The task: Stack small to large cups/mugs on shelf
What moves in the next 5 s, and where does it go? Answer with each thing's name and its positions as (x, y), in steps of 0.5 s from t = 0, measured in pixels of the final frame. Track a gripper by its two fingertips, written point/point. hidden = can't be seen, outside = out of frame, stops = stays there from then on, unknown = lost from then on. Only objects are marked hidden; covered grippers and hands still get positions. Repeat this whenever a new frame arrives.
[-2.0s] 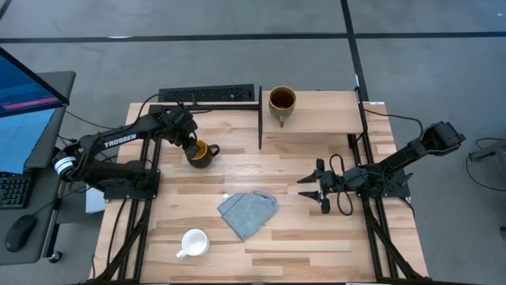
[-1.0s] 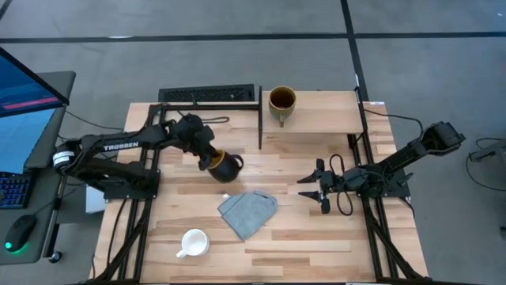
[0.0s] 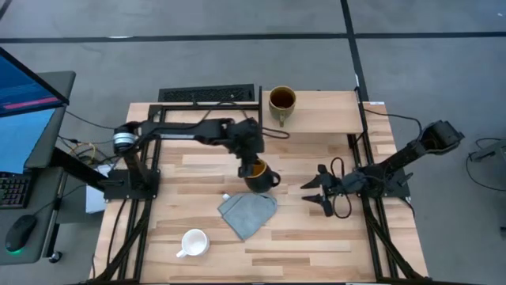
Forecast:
black mug with yellow interior: (260, 176) (271, 180) (275, 181) stops
robot's left gripper: (260, 162)/(260, 162) (274, 164)/(274, 164) (276, 167)/(276, 168) (277, 166)/(276, 169) (277, 167)/(277, 172) (278, 166)/(278, 176) (274, 164)/(273, 174) (278, 149)/(277, 160) (254, 148)/(254, 160) (230, 151)/(231, 162) (227, 151)/(227, 162)
robot's right gripper: (302, 198)/(301, 188) (308, 206)/(306, 197) (310, 210)/(307, 200) (310, 210)/(307, 200) (310, 210)/(307, 200) (310, 210)/(307, 200) (310, 210)/(307, 200) (313, 213)/(310, 203) (316, 215)/(314, 204) (303, 198)/(302, 187) (301, 185)/(299, 174)

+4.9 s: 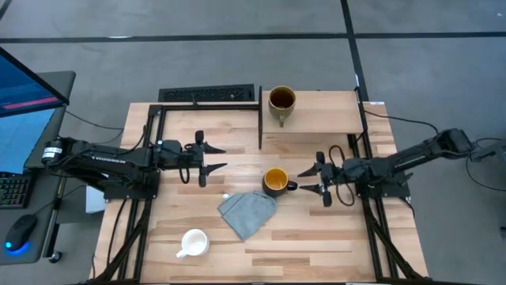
robot's left gripper: (227, 151)/(227, 162) (226, 152)/(227, 163) (218, 142)/(221, 153) (203, 142)/(205, 153) (201, 148)/(203, 158) stops
robot's right gripper: (299, 187)/(298, 176) (304, 186)/(303, 176) (307, 193)/(304, 183) (307, 196)/(304, 185) (307, 196)/(304, 185) (307, 195)/(304, 185) (305, 190)/(303, 181) (299, 187)/(299, 177) (291, 189)/(292, 179) (289, 190)/(290, 180) (289, 187)/(289, 183)

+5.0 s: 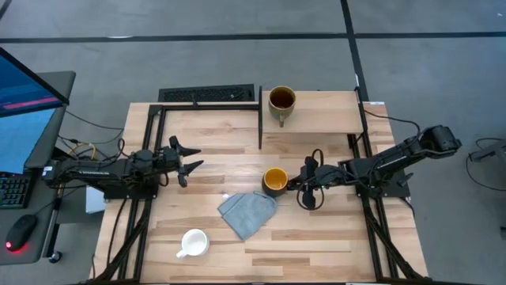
black mug with yellow interior: (277, 182) (277, 182) (277, 182) (278, 180) (283, 173) (288, 167) (298, 152) (312, 128) (316, 113) (315, 105) (310, 106)
robot's left gripper: (202, 151)/(204, 160) (202, 151)/(204, 160) (202, 151)/(204, 160) (202, 151)/(204, 161) (202, 152)/(204, 161) (202, 153)/(204, 163) (202, 154)/(204, 163) (202, 155)/(204, 164) (202, 155)/(204, 164) (203, 156)/(204, 165) (204, 163)/(205, 172)
robot's right gripper: (289, 187)/(289, 183) (289, 187)/(289, 184) (290, 185)/(290, 182) (290, 185)/(291, 182) (289, 183)/(289, 179) (295, 173)/(296, 170) (309, 163)/(311, 160) (322, 138)/(324, 135) (326, 123)/(330, 121) (318, 117)/(321, 117) (312, 119)/(315, 118)

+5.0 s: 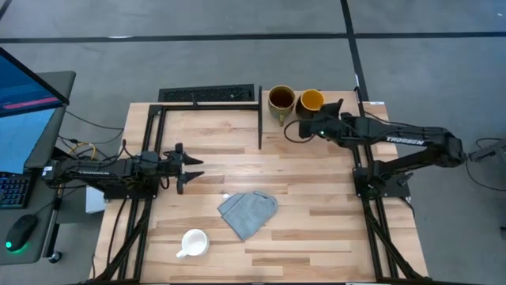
robot's right gripper: (312, 119)/(315, 118) (318, 120)/(321, 119) (315, 119)/(318, 118) (313, 119)/(320, 118) (314, 120)/(319, 119) (314, 120)/(319, 119) (313, 121)/(318, 120) (312, 121)/(319, 120) (309, 123)/(320, 122) (309, 128)/(320, 126) (309, 152)/(318, 147)

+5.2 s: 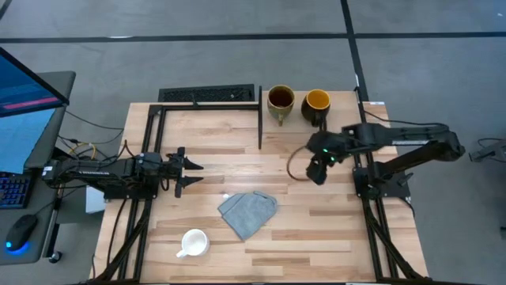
robot's left gripper: (204, 169)/(204, 178) (204, 165)/(204, 174) (204, 158)/(204, 168) (203, 157)/(204, 167) (203, 155)/(204, 165) (203, 156)/(204, 166) (202, 156)/(204, 164) (203, 171)/(201, 180) (200, 198)/(196, 206) (198, 228)/(195, 234) (200, 227)/(199, 233)
robot's right gripper: (306, 169)/(312, 160) (321, 165)/(321, 150) (335, 185)/(329, 170) (329, 193)/(323, 180) (326, 194)/(320, 182) (325, 198)/(319, 186) (325, 198)/(319, 186) (324, 195)/(318, 183) (321, 191)/(316, 179) stops

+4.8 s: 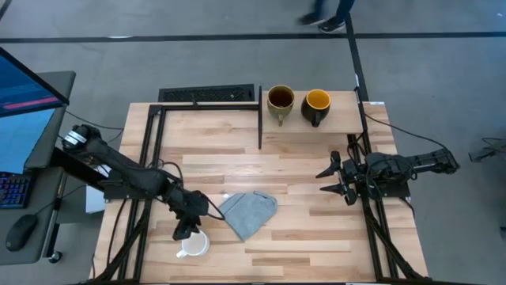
white cup: (195, 243) (195, 239) (212, 216) (230, 194) (251, 177) (271, 176) (283, 176) (284, 177) (284, 178) stops
robot's left gripper: (202, 226)/(200, 232) (200, 224)/(199, 230) (211, 208)/(211, 209) (233, 177)/(233, 177) (251, 164)/(251, 164) (273, 161)/(273, 161) (282, 164)/(282, 164) (281, 166)/(282, 167) (283, 166)/(284, 168) (284, 168)/(286, 173) (286, 170)/(288, 176)

